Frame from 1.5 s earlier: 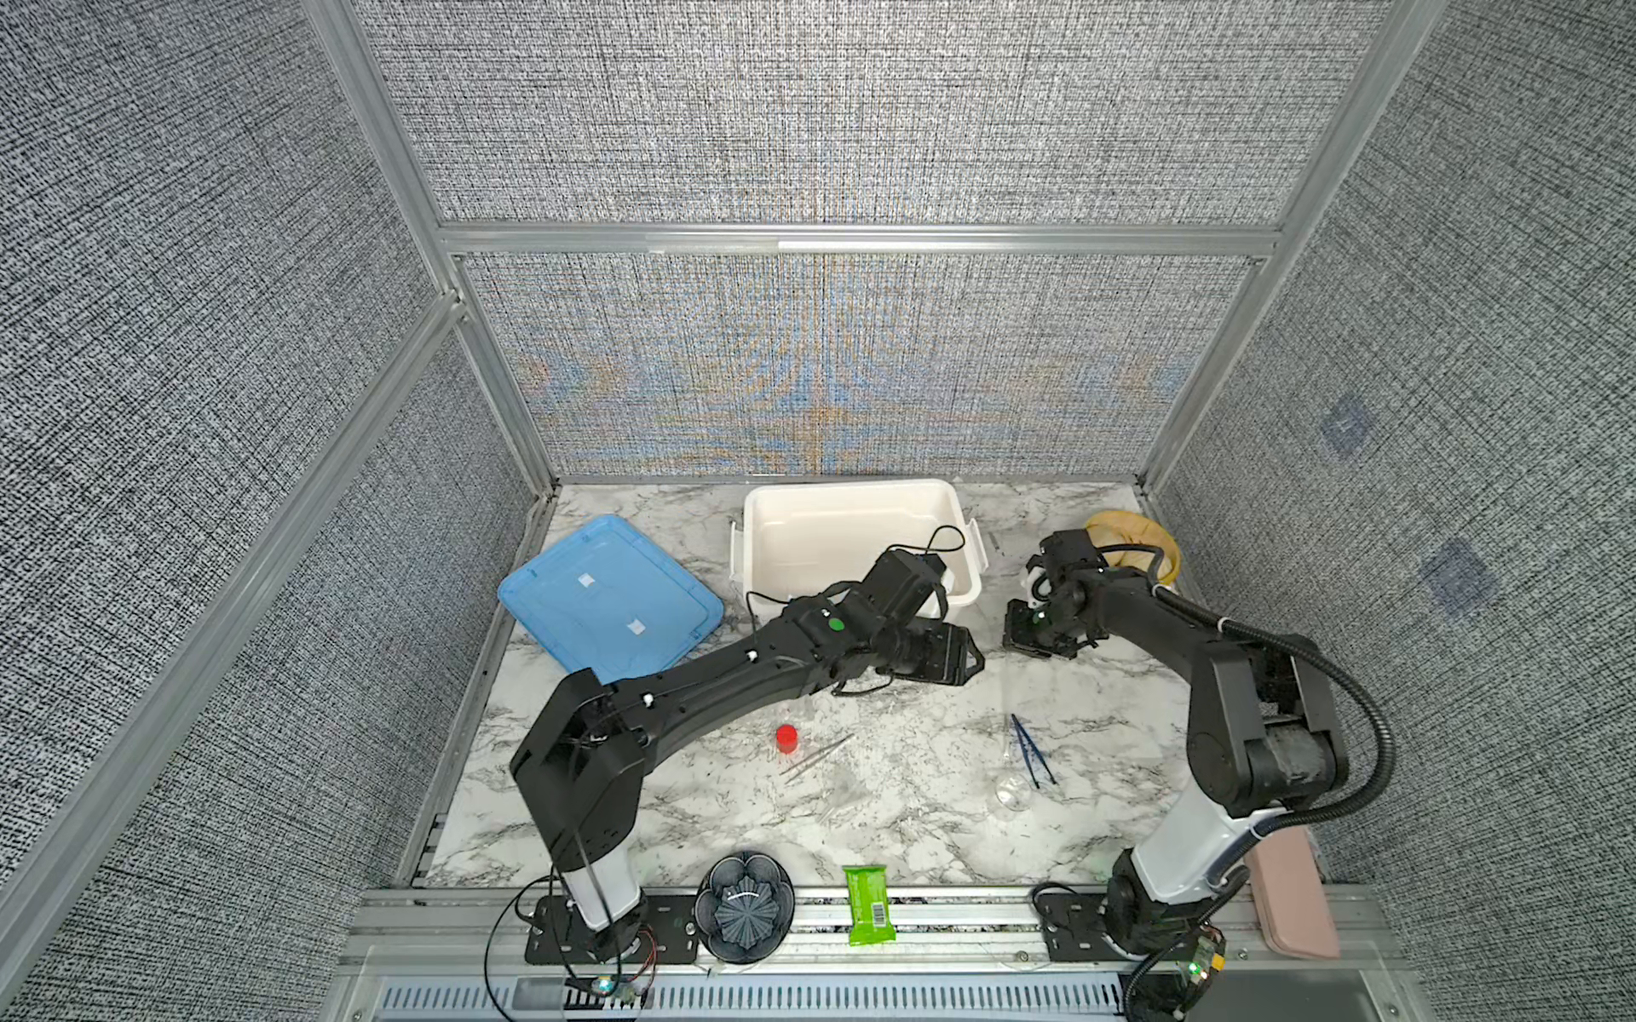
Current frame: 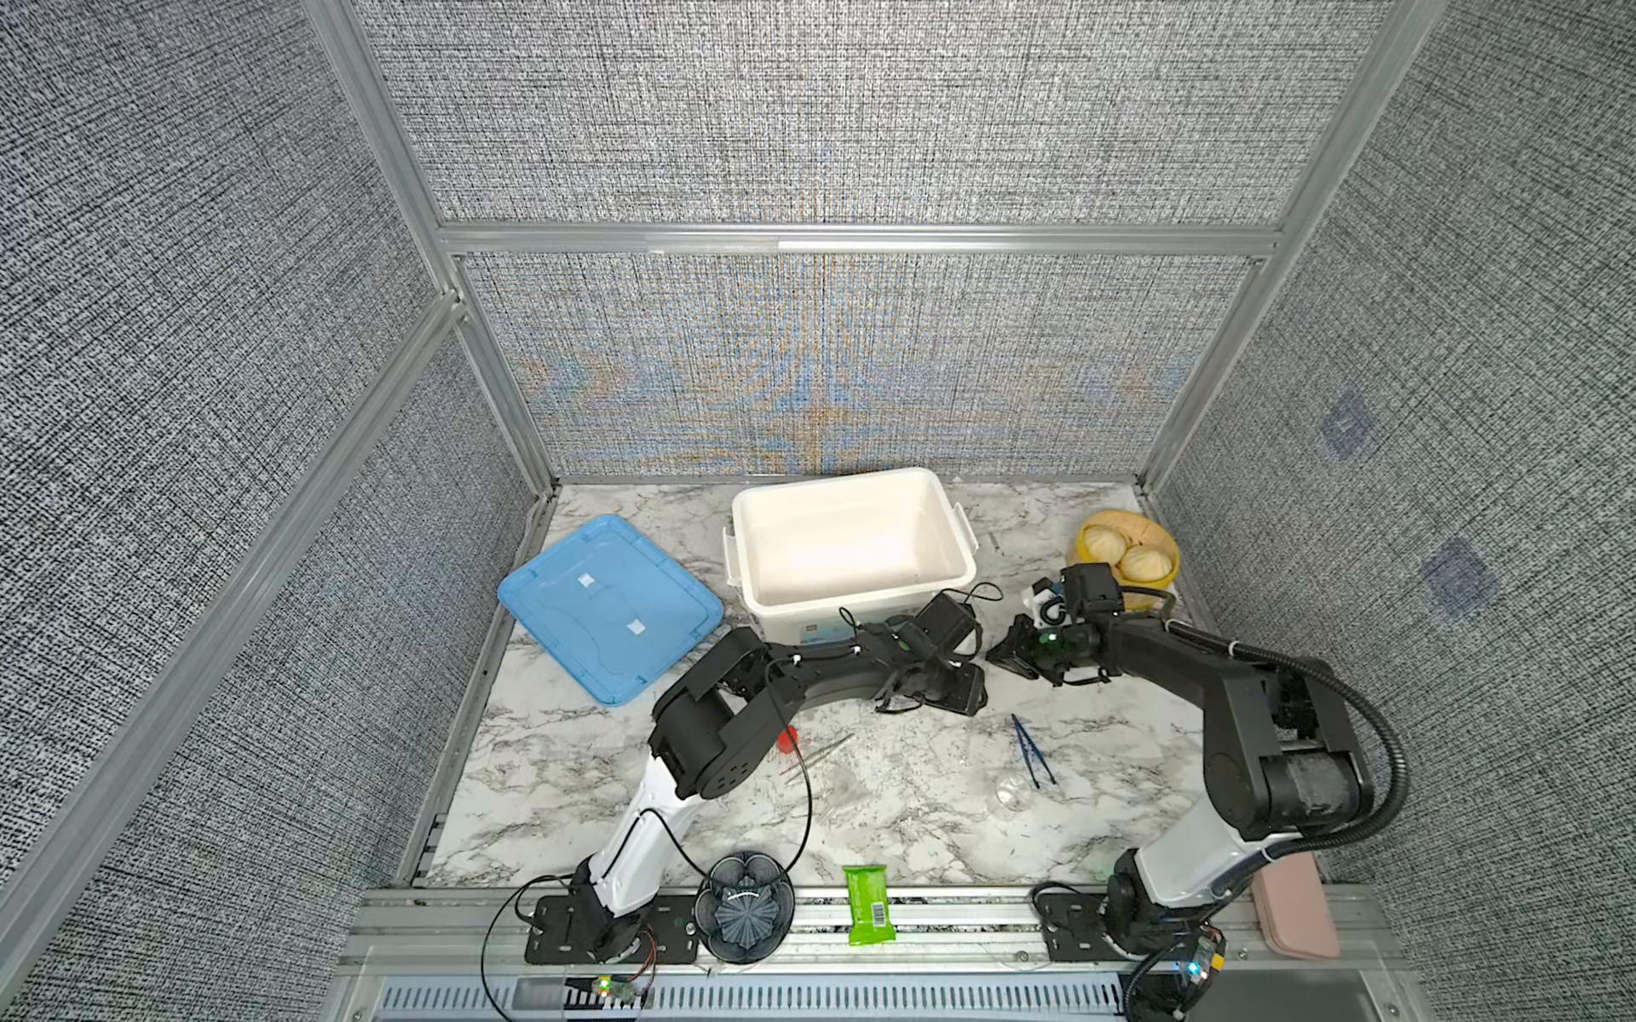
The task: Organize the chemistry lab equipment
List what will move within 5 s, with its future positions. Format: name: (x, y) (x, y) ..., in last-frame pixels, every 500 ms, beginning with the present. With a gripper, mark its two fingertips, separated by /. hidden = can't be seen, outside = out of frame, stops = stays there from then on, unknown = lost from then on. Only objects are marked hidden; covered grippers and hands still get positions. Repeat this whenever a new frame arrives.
thin clear pipette: (989, 695) (989, 695) (986, 693) (981, 692) (977, 690) (963, 614) (927, 537) (883, 536) (869, 557) hidden hidden
robot's left gripper: (959, 694)/(986, 701) (971, 698)/(987, 702) (975, 702)/(979, 702) (977, 686)/(981, 686) (989, 663)/(994, 664) (960, 608)/(992, 614) (761, 575)/(806, 567) (660, 604)/(712, 581) stops
robot's right gripper: (988, 657)/(989, 657) (985, 659)/(986, 659) (986, 660)/(987, 660) (984, 646)/(997, 657) (973, 638)/(974, 639) (968, 568)/(969, 568) (900, 473)/(901, 473) (852, 501)/(853, 500) (840, 570)/(840, 569) (842, 609)/(841, 608) (848, 621)/(846, 612)

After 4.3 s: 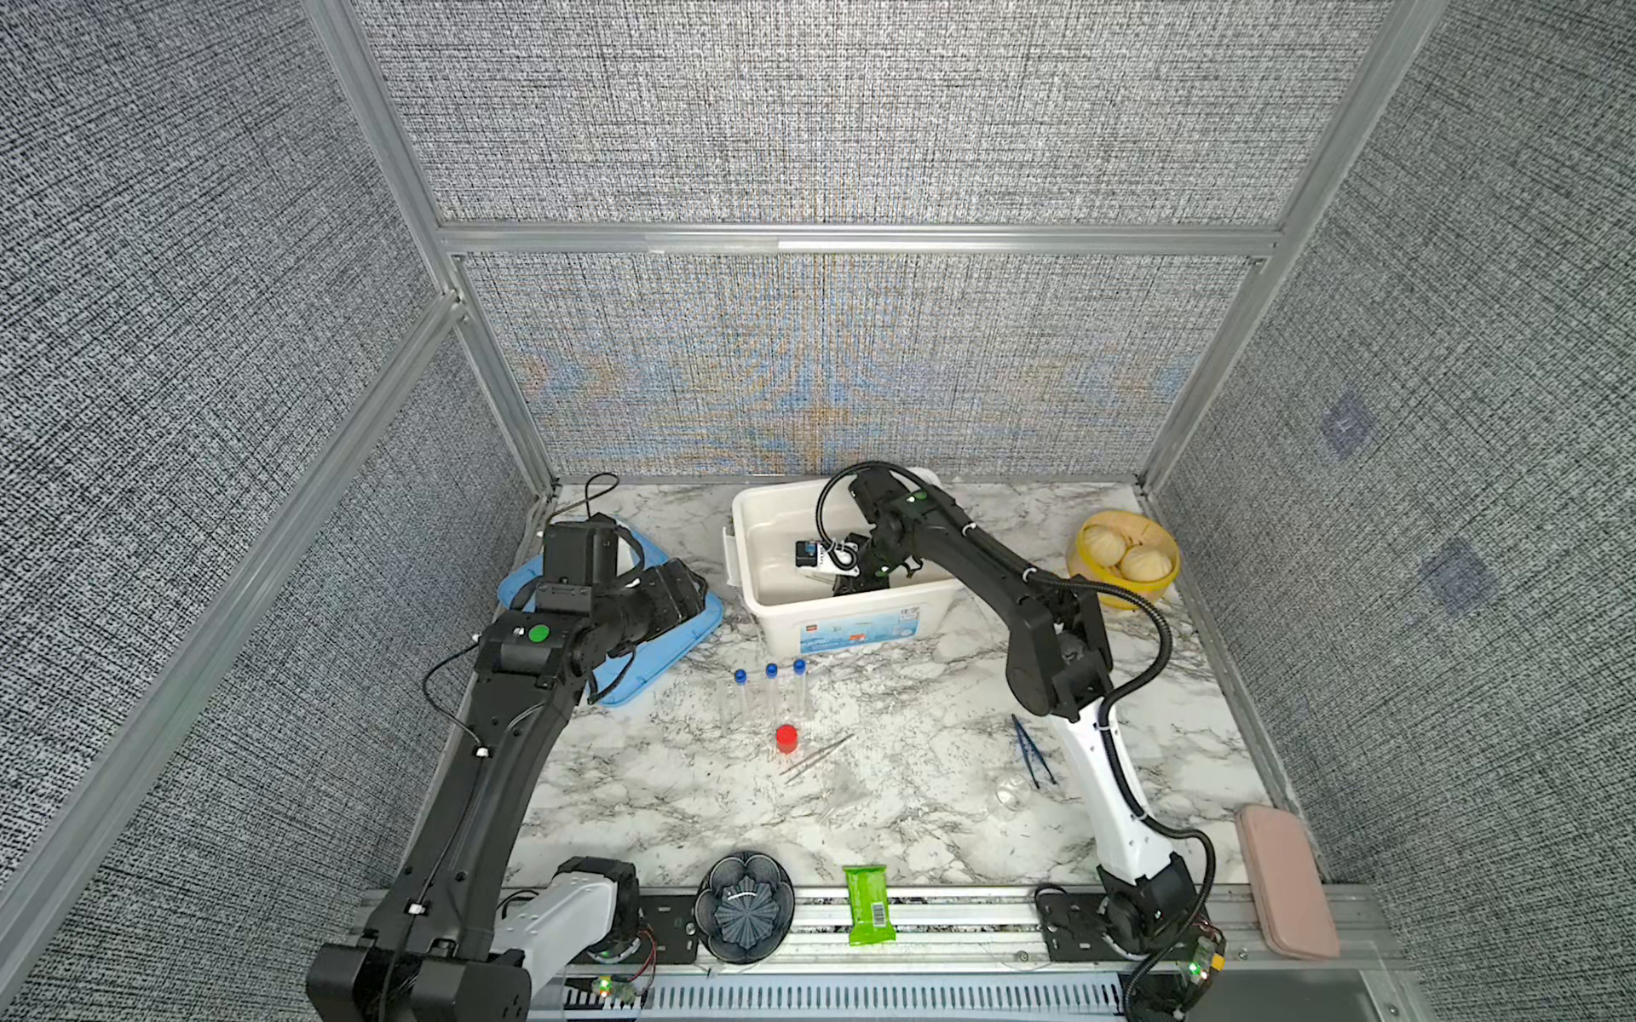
robot's right gripper: (838, 595)/(838, 594) (848, 618)/(847, 615) (845, 615)/(841, 600) (862, 535)/(869, 510) (975, 612)/(1003, 612) (988, 766)/(1057, 775) (984, 802)/(1043, 814) (980, 800)/(1024, 807) (982, 805)/(1021, 808) (985, 804)/(1018, 805) (974, 774)/(1006, 773)

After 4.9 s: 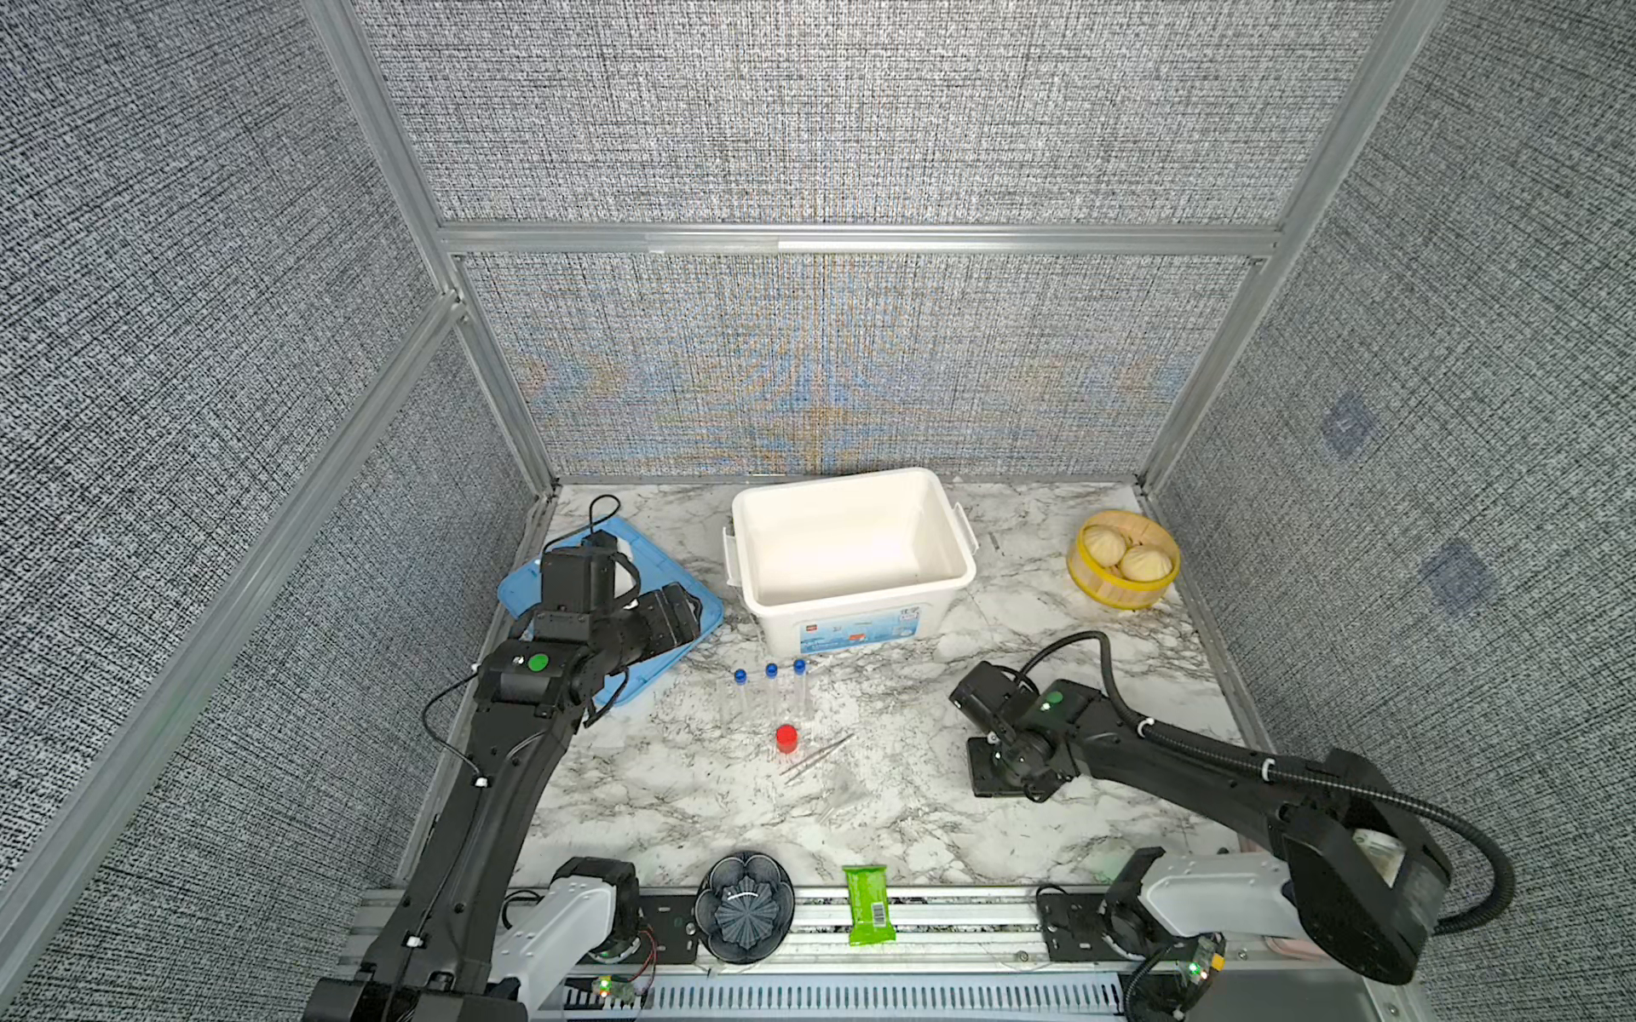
robot's left gripper: (645, 626)/(698, 604) (645, 626)/(697, 604) (647, 621)/(699, 598) (669, 616)/(716, 590) (678, 604)/(724, 579) (682, 608)/(728, 582) (680, 613)/(727, 587) (677, 616)/(724, 590) stops
robot's right gripper: (978, 782)/(1009, 782) (949, 694)/(980, 689) (917, 558)/(944, 553) (885, 544)/(907, 540) (886, 586)/(907, 581) (889, 607)/(910, 601) (885, 608)/(917, 599) (884, 575)/(925, 563) (900, 554)/(946, 540) (1004, 644)/(1055, 630) (1008, 733)/(1056, 731)

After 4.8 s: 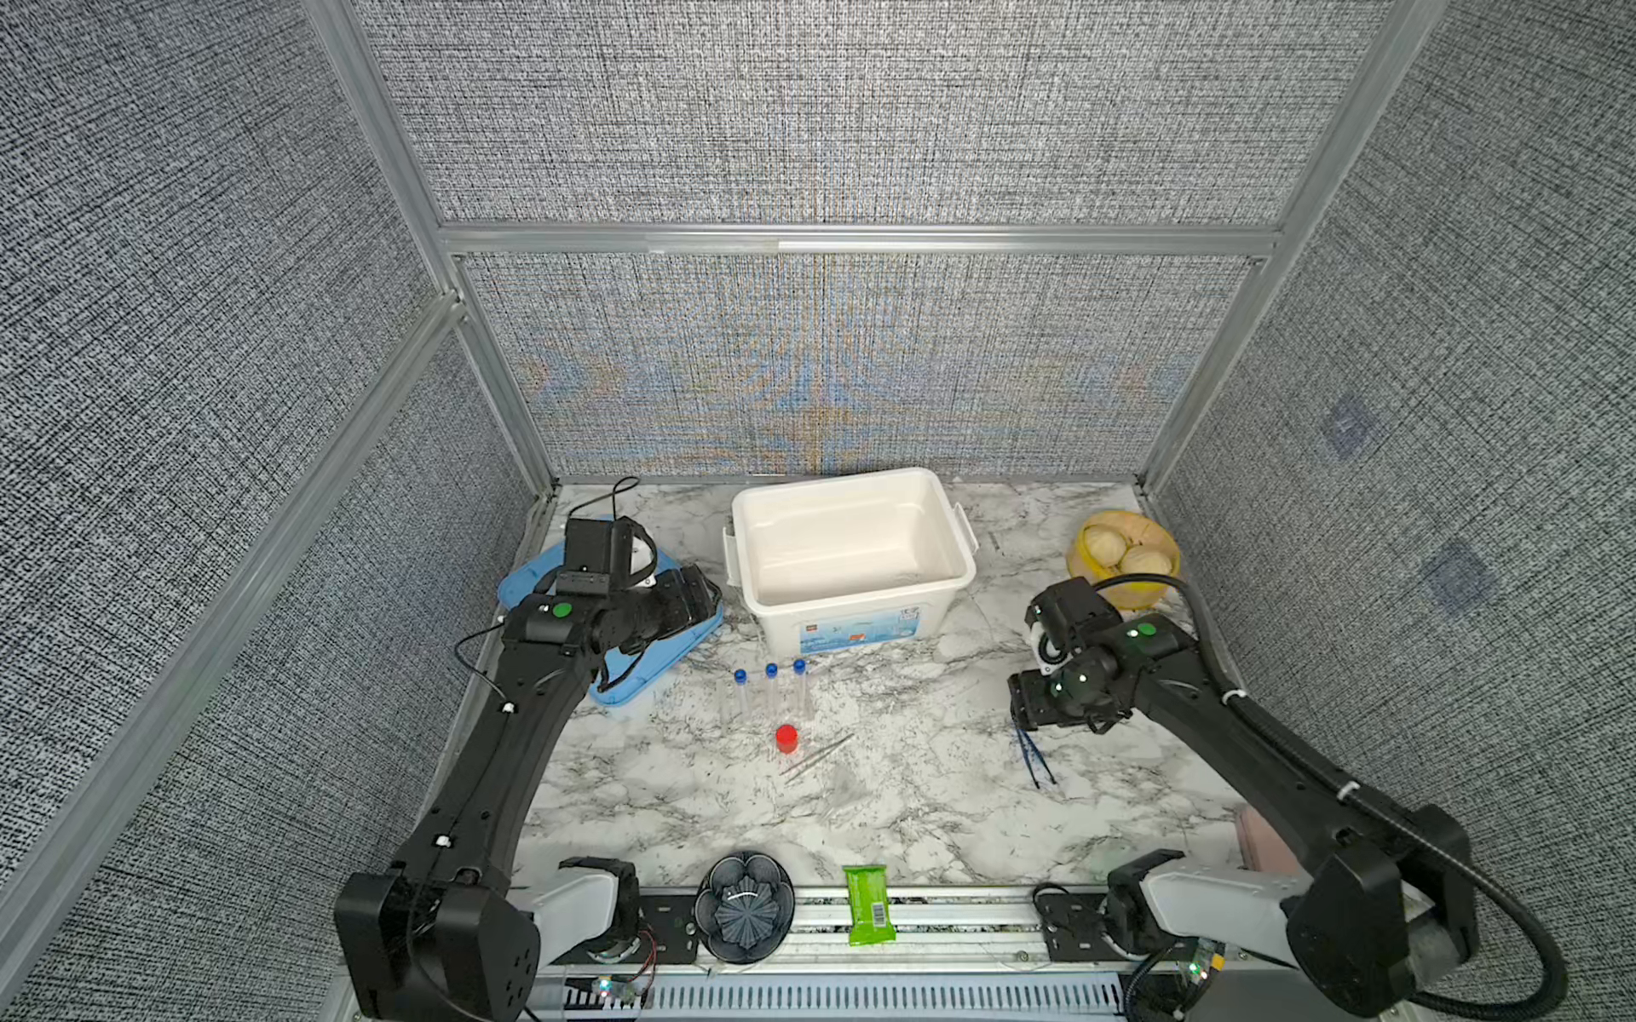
blue plastic tweezers: (1030, 751) (1030, 751) (1040, 754) (985, 671) (930, 588) (855, 544) (826, 580) (826, 603) (835, 603) stops
robot's left gripper: (669, 618)/(718, 593) (674, 627)/(721, 601) (675, 620)/(722, 595) (673, 621)/(721, 596) (677, 621)/(724, 596) (707, 594)/(745, 565) (715, 596)/(751, 567) (713, 604)/(750, 576) (717, 599)/(752, 571) (706, 597)/(743, 570) (682, 608)/(722, 580)
robot's right gripper: (1014, 715)/(1063, 709) (1008, 742)/(1049, 746) (1035, 750)/(1040, 750) (1020, 705)/(1021, 705) (955, 568)/(956, 568) (847, 535)/(847, 534) (818, 597)/(818, 596) (822, 615)/(821, 614) (821, 610)/(821, 608) (823, 599)/(818, 572) (845, 560)/(845, 522)

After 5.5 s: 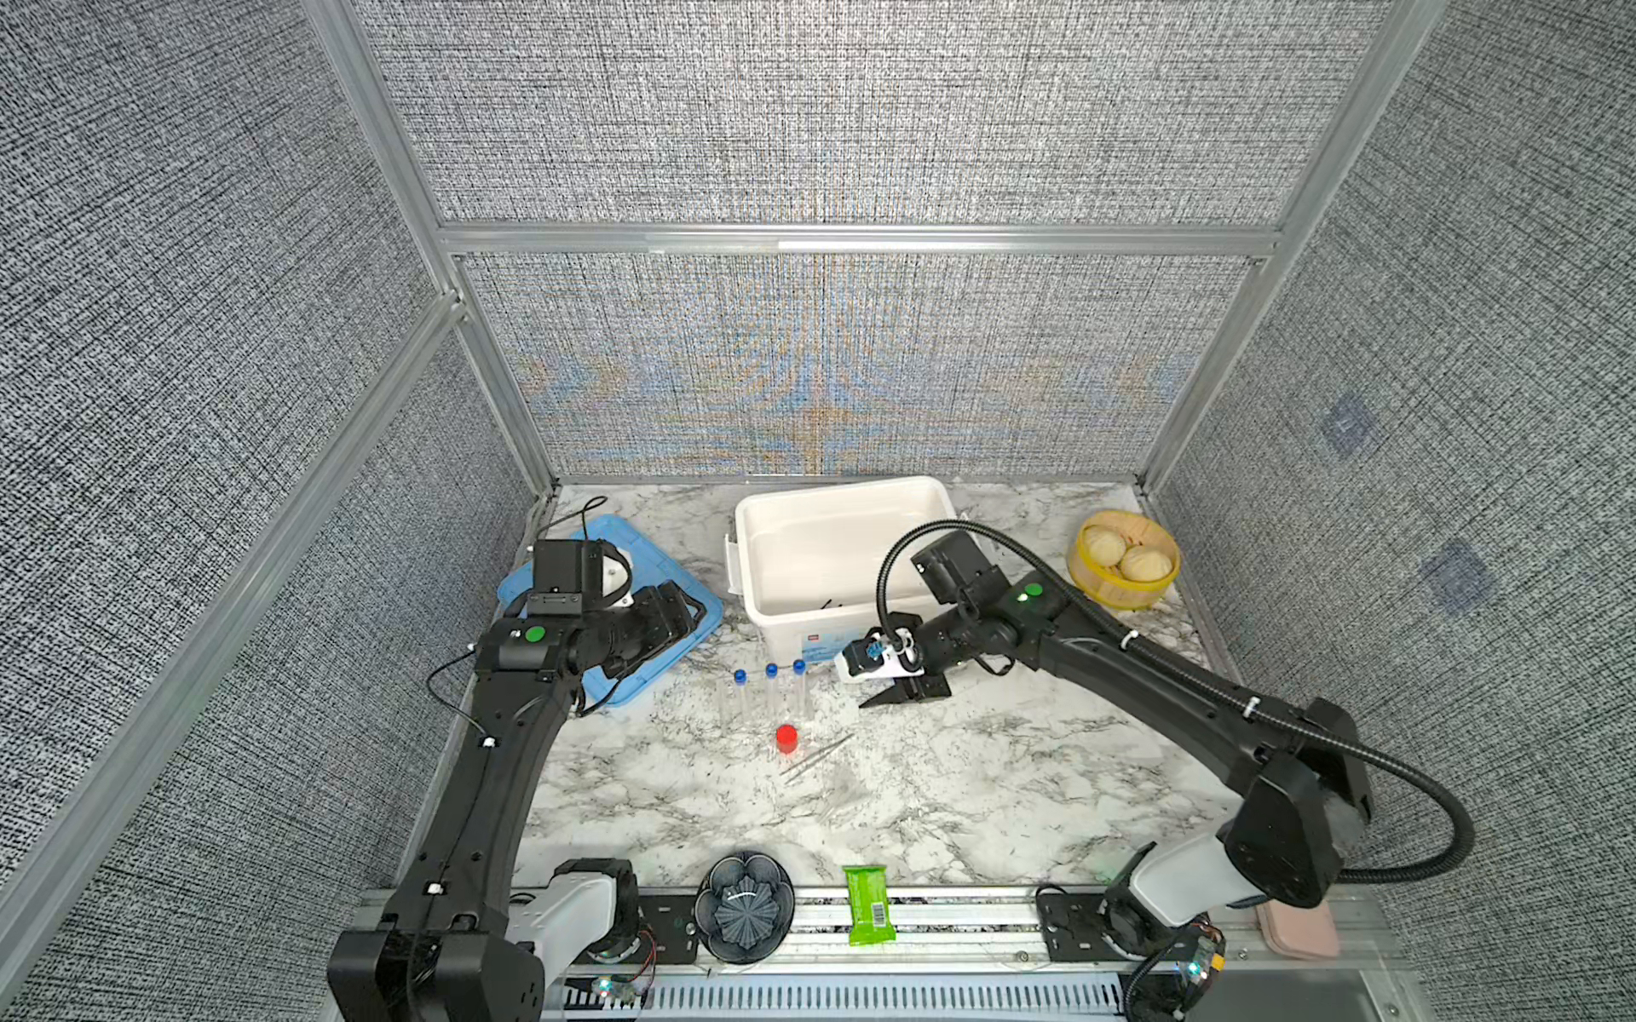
metal tweezers: (815, 756) (815, 756) (815, 756) (815, 756) (816, 758) (823, 748) (839, 668) (844, 573) (825, 562) (822, 570) (823, 579)
robot's right gripper: (861, 705)/(849, 669) (846, 740)/(834, 709) (838, 764)/(827, 738) (832, 771)/(821, 748) (818, 770)/(812, 759) (820, 760)/(819, 758) (849, 674)/(849, 673) (839, 552)/(838, 551) (818, 552)/(818, 551) (820, 570)/(820, 569) (822, 575)/(822, 569)

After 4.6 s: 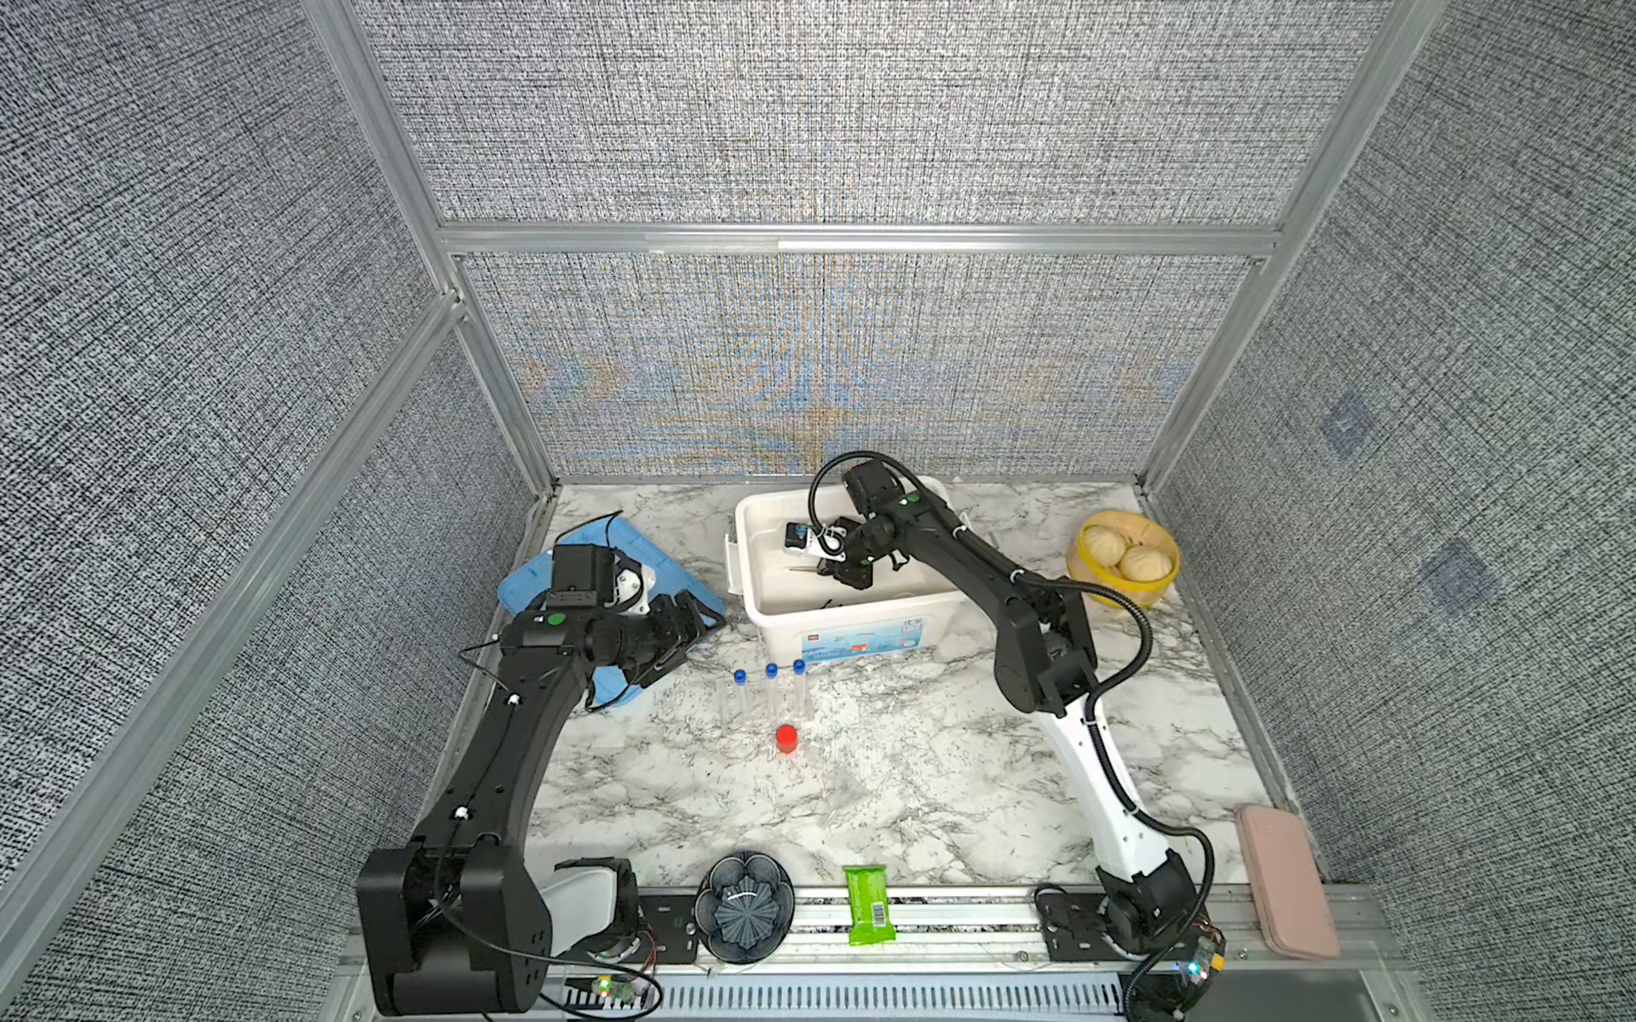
robot's left gripper: (687, 655)/(723, 622) (687, 653)/(723, 621) (681, 649)/(718, 618) (666, 662)/(704, 630) (667, 660)/(705, 628) (680, 665)/(715, 632) (684, 658)/(718, 625) (681, 654)/(716, 621) (657, 661)/(698, 630) (639, 670)/(685, 638) (639, 683)/(684, 648)
robot's right gripper: (820, 572)/(820, 571) (822, 575)/(822, 567) (818, 541)/(819, 524) (843, 635)/(846, 603) (857, 756)/(871, 727) (840, 804)/(855, 783) (836, 810)/(837, 809) (846, 674)/(846, 673) (822, 558)/(823, 557) (805, 564)/(805, 564) (803, 589)/(804, 588)

